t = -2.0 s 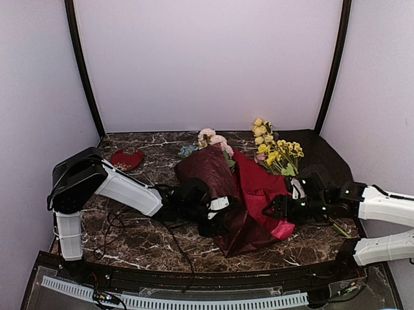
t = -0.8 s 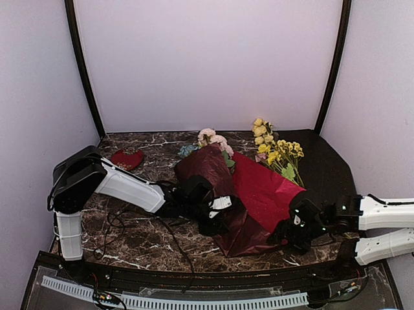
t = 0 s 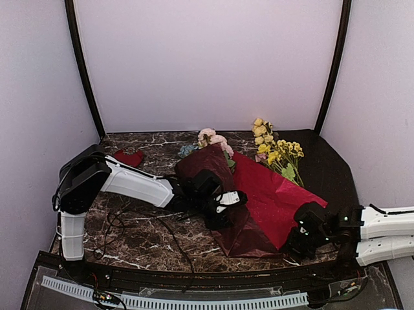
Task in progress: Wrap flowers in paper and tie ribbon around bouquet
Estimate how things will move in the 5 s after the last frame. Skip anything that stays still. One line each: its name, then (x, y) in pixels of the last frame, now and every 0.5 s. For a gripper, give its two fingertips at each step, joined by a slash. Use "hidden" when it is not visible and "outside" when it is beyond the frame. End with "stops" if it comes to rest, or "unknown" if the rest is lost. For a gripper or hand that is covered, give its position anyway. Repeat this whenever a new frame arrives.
dark red wrapping paper: (242, 200) (238, 198) (227, 194) (223, 192) (222, 191) (221, 192) (221, 192) (221, 192) (216, 194) (208, 198) (207, 198)
robot's left gripper: (228, 213)/(232, 225) (232, 213)/(235, 225) (232, 214)/(236, 225) (230, 214)/(234, 224) (222, 198)/(227, 206) (196, 180)/(206, 189) (187, 174)/(194, 180) (206, 172)/(211, 177) (193, 180)/(193, 180) (185, 198)/(186, 198) (181, 196)/(182, 196)
robot's right gripper: (280, 250)/(284, 252) (275, 235)/(276, 235) (247, 211)/(247, 211) (222, 210)/(222, 210) (216, 223)/(216, 223) (212, 227)/(213, 226) (212, 227)/(212, 226) (211, 227)/(211, 227) (209, 230)/(212, 225) (207, 232)/(211, 224) (214, 254)/(215, 250)

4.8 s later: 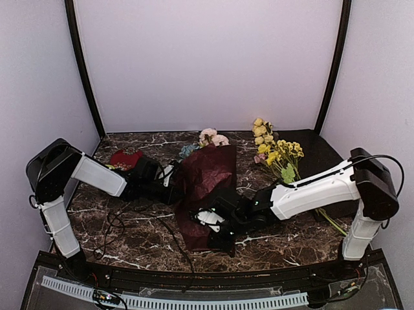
dark red wrapping paper: (207, 198) (206, 198) (206, 198) (206, 198) (206, 197) (206, 194) (202, 189) (200, 187) (202, 182) stops
pink and blue flower bunch: (210, 167) (210, 167) (210, 167) (210, 167) (212, 166) (212, 165) (207, 162) (206, 161) (206, 159) stops
robot's left gripper: (183, 196)/(183, 196) (181, 196)/(181, 196) (181, 196)/(182, 196) (182, 195)/(182, 195) (179, 188)/(184, 190) (189, 182)/(197, 190) (183, 214)/(188, 220) (194, 216)/(200, 223) (201, 208)/(208, 217) (206, 203)/(215, 210) (197, 203)/(210, 205)
robot's right gripper: (208, 245)/(210, 241) (222, 255)/(224, 250) (222, 215)/(240, 212) (222, 223)/(230, 223) (222, 224)/(224, 224) (220, 220)/(220, 220) (215, 212)/(215, 212) (215, 211)/(215, 211) (214, 203)/(214, 203) (212, 198)/(212, 198) (212, 203)/(212, 203)

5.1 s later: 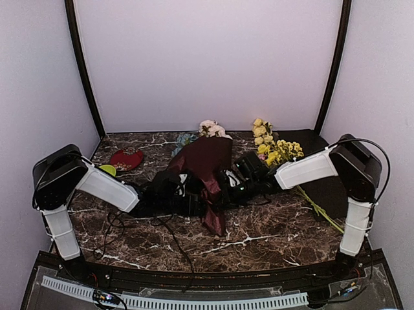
thin dark brown ribbon: (146, 232) (146, 232) (146, 232) (146, 232) (146, 232) (130, 214) (124, 164) (130, 146) (153, 184) (173, 209) (176, 208)
robot's left gripper: (192, 203)/(205, 204) (162, 191)/(178, 192) (150, 204)/(162, 209) (179, 229)/(179, 247) (186, 240)/(185, 242) (180, 195)/(180, 196) (105, 67)/(105, 67) (118, 49)/(119, 50) (207, 228)/(207, 229) (226, 252)/(225, 253) (231, 223)/(228, 241)

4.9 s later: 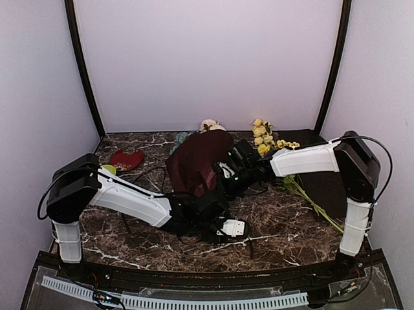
thin dark brown ribbon: (176, 208) (176, 208) (176, 208) (176, 208) (176, 208) (176, 208) (178, 205) (187, 196) (194, 189) (183, 194) (178, 196)
robot's left gripper: (231, 221)/(229, 236) (225, 219)/(222, 241) (204, 216)/(208, 245) (209, 219)/(211, 230) (210, 225)/(210, 225) (208, 225)/(208, 225) (207, 222)/(207, 223) (206, 221)/(206, 221) (209, 226)/(209, 227) (211, 228)/(211, 229) (200, 199)/(207, 219)
robot's right gripper: (210, 201)/(211, 201) (211, 202)/(211, 202) (212, 203)/(212, 203) (212, 203)/(212, 203) (217, 204)/(225, 205) (238, 234)/(253, 229) (241, 219)/(241, 219) (264, 157)/(264, 157) (256, 113)/(256, 113) (183, 165)/(183, 165) (194, 168)/(194, 168)

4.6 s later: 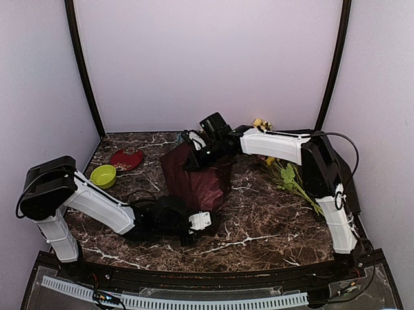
thin dark brown ribbon: (180, 195) (177, 196) (175, 197) (175, 195) (188, 177) (199, 170) (201, 168) (202, 165) (201, 166) (201, 166) (202, 163)
robot's left gripper: (210, 226)/(211, 232) (181, 180)/(193, 193) (114, 205)/(134, 204) (127, 198)/(128, 198) (150, 142)/(150, 142) (199, 154)/(199, 154) (207, 162)/(207, 163) (205, 158)/(206, 158) (206, 151)/(206, 152) (205, 151)/(205, 152) (192, 142)/(202, 151)
robot's right gripper: (184, 168)/(184, 168) (196, 167)/(196, 167) (192, 169)/(192, 169) (191, 172)/(191, 172) (190, 170)/(190, 170) (189, 145)/(189, 145) (190, 146)/(198, 149) (205, 140)/(211, 142) (205, 154)/(210, 155) (206, 156)/(206, 156) (210, 150)/(210, 150)

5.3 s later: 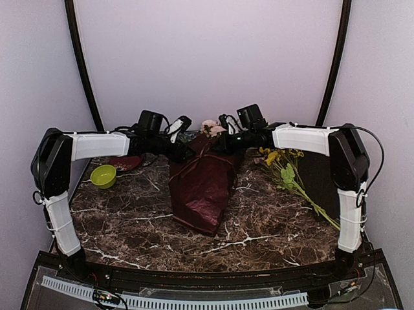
thin dark brown ribbon: (203, 161) (203, 163) (203, 163) (203, 167) (203, 168) (202, 172) (203, 176) stops
robot's left gripper: (186, 147)/(195, 155) (189, 158)/(195, 164) (195, 164)/(196, 165) (193, 173)/(193, 173) (193, 172)/(193, 173) (194, 174)/(194, 175) (192, 166)/(193, 166) stops
robot's right gripper: (211, 149)/(211, 149) (210, 147)/(210, 147) (209, 148)/(209, 148) (212, 147)/(218, 149) (204, 139)/(212, 140) (200, 160)/(203, 160) (203, 174)/(206, 174) (203, 169)/(209, 169) (211, 159)/(218, 160) (197, 173)/(202, 171) (176, 199)/(184, 195)

